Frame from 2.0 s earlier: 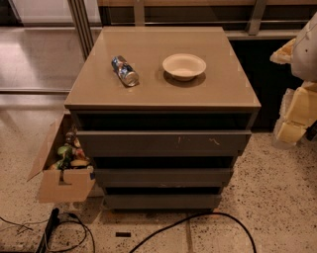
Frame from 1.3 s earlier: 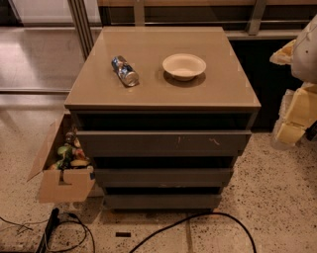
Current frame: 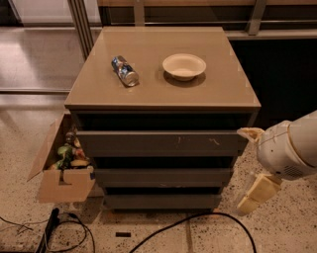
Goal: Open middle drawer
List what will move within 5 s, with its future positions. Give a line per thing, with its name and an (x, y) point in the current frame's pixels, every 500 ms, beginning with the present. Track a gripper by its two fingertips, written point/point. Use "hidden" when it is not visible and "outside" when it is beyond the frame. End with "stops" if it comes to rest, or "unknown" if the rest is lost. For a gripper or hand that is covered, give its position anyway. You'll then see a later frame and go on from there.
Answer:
gripper: (238, 131)/(241, 211) (223, 143)/(222, 215) (208, 154)/(203, 219) (207, 158)/(199, 217) (212, 156)/(201, 210) (207, 155)/(197, 208) (201, 155)/(193, 207) (199, 159)/(194, 211) (200, 164)/(197, 215) (196, 162)/(192, 211) (192, 160)/(187, 206)

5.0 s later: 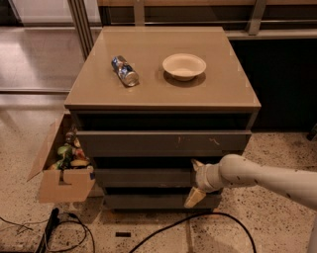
gripper: (192, 160)/(187, 206) (190, 161)/(185, 205) (190, 163)/(184, 201) (189, 166)/(184, 192) (188, 170)/(186, 183) (187, 175)/(185, 186) (187, 178)/(186, 188) (187, 178)/(186, 188) (188, 173)/(185, 196) (192, 165)/(187, 205) (194, 169)/(188, 207)

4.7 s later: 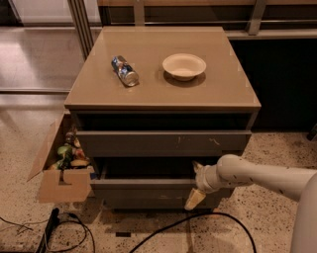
gray drawer: (163, 179) (163, 180) (163, 183) (163, 185) stops
gripper: (193, 162)/(187, 208) (194, 173)/(189, 207) (194, 181)/(192, 198) (193, 185)/(192, 199) (192, 188)/(192, 199) (192, 189)/(191, 199) (192, 189)/(191, 199) (193, 181)/(191, 211) (198, 171)/(195, 222) (195, 184)/(195, 232) (196, 183)/(197, 234)

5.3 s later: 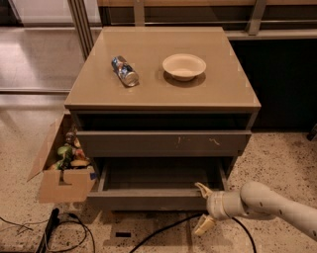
gray drawer: (163, 186) (163, 187) (163, 189) (164, 193) stops
gripper: (196, 183)/(196, 234) (196, 187)/(192, 226) (197, 195)/(193, 214) (195, 204)/(194, 216) (196, 205)/(194, 217) (196, 203)/(194, 218) (195, 197)/(193, 222) (198, 192)/(198, 231) (201, 204)/(198, 224) (215, 232)/(216, 240) (219, 234)/(220, 243)

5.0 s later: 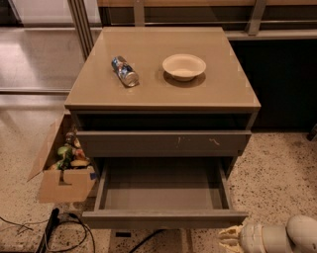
gripper: (219, 234)/(220, 243) (216, 220)/(219, 251) (210, 200)/(216, 248) (202, 188)/(208, 243) (198, 189)/(202, 241) (195, 199)/(196, 231) (194, 207)/(194, 225) (194, 208)/(194, 226) (194, 211)/(194, 230) stops

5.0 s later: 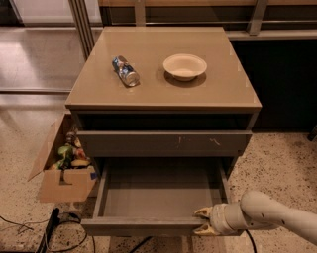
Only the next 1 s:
gripper: (195, 213)/(194, 232) (196, 209)/(197, 237) (200, 197)/(204, 251)

